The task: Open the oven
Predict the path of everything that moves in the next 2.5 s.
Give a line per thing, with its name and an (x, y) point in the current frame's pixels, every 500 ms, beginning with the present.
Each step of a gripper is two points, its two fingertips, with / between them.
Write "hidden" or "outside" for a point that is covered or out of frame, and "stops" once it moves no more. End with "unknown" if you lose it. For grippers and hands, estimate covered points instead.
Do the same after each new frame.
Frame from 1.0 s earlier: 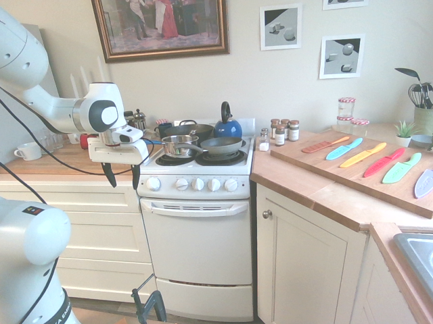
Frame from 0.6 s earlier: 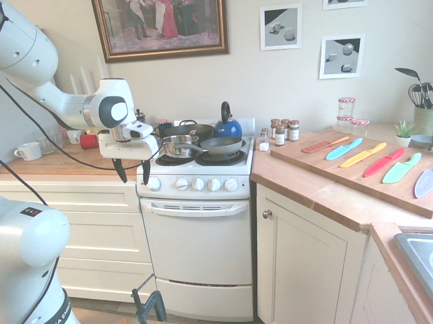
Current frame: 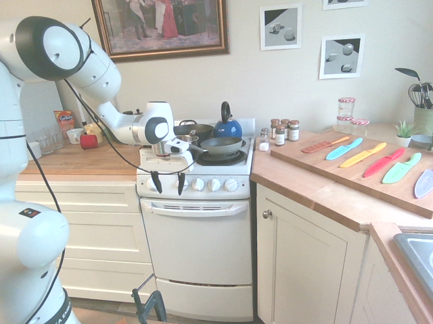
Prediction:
robot gripper: (160, 194)/(180, 195) (170, 213)/(190, 213) (173, 218)/(194, 217) (167, 205)/(186, 205) (169, 212)/(187, 212) (171, 214)/(190, 215)

